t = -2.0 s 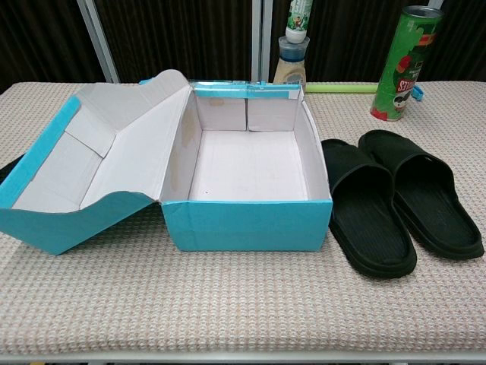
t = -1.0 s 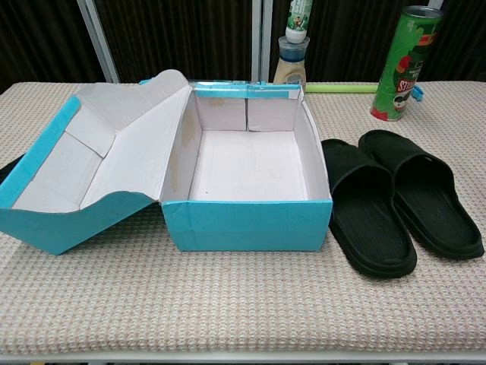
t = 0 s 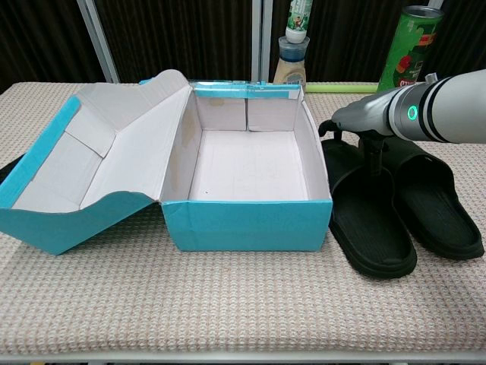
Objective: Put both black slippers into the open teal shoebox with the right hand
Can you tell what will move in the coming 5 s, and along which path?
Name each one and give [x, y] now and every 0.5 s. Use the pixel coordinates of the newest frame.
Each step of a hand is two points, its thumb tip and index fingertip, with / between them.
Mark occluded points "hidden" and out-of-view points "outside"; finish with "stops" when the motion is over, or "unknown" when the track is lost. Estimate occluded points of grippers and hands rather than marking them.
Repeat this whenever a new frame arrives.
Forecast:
black slipper: [368, 208] [368, 208] [370, 201] [366, 174] [349, 147] [277, 106] [204, 106] [185, 125] [190, 137] [199, 148] [207, 154]
right robot hand: [374, 177]/[320, 135] [373, 182]/[323, 151] [366, 170]/[328, 145] [373, 144]/[339, 113] [367, 110]/[331, 77] [297, 72]/[268, 44] [223, 78]/[207, 52] [209, 101]/[195, 72] [212, 125]/[204, 91] [219, 143]/[210, 104] [229, 152]/[209, 108]

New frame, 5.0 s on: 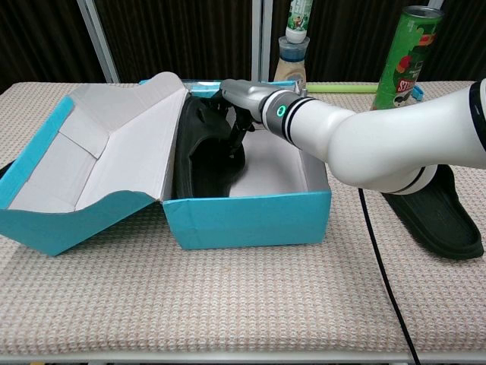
black slipper: [421, 193] [421, 193] [421, 193] [421, 193] [421, 193] [421, 193] [421, 193] [422, 171] [392, 113] [299, 64] [262, 106]
right robot hand: [229, 152]/[209, 108] [231, 148]/[207, 86] [250, 111]/[226, 40] [398, 111]/[368, 34] [456, 172]/[403, 114] [432, 175]/[370, 132] [414, 172]/[363, 141] [407, 144]/[370, 115] [396, 74]/[368, 55] [309, 25]/[283, 9] [276, 65]/[255, 53]

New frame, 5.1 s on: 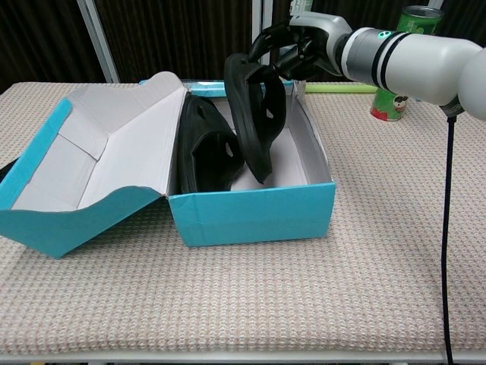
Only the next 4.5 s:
black slipper: [255, 114] [260, 142] [265, 153] stops
right robot hand: [270, 73]/[249, 62] [263, 116]/[251, 97] [273, 134]/[255, 113] [291, 130]/[264, 80] [289, 114]/[265, 78] [278, 120]/[258, 110] [278, 136]/[256, 123] [299, 106]/[280, 96] [389, 46]/[366, 19] outside

